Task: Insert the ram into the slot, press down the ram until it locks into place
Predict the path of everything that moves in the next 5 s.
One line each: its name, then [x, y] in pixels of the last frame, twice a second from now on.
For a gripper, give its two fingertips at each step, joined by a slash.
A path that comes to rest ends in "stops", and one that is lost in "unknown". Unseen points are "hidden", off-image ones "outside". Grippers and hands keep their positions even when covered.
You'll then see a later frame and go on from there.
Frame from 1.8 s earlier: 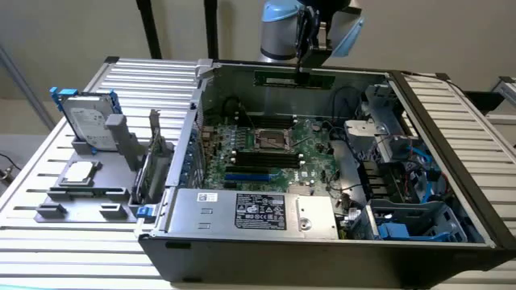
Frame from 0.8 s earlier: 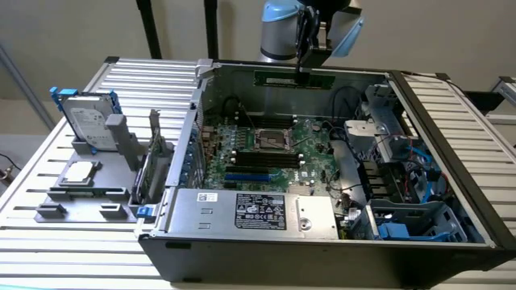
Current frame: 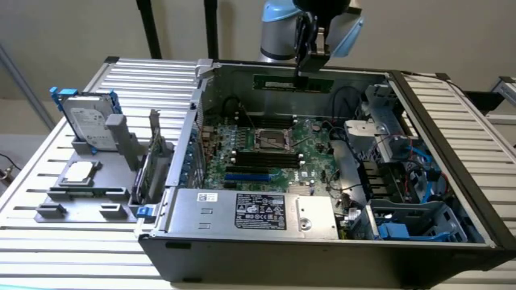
green RAM stick: [293, 84] [287, 90] [283, 95] [278, 100] [275, 104] [274, 108] [273, 112] [273, 116] [273, 120] [272, 124] [272, 129]
gripper: [301, 78]/[301, 79] [296, 83]/[296, 84] [291, 88]/[291, 89] [287, 92]/[287, 93] [283, 97]/[284, 98] [282, 100]/[282, 102] [282, 104]/[282, 105] [281, 108]/[281, 109] [281, 112]/[281, 113] [282, 116]/[282, 117] [281, 120]/[281, 121]

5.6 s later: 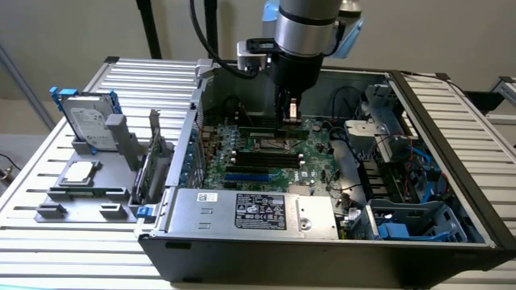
green RAM stick: [272, 135] [272, 139] [272, 143] [272, 146] [271, 149] [270, 151] [269, 153] stops
gripper: [280, 125]/[281, 126] [280, 129]/[280, 130] [279, 133]/[279, 134] [278, 136]/[278, 137] [278, 139]/[278, 140] [276, 142]/[276, 143] [275, 145]/[275, 146] stops

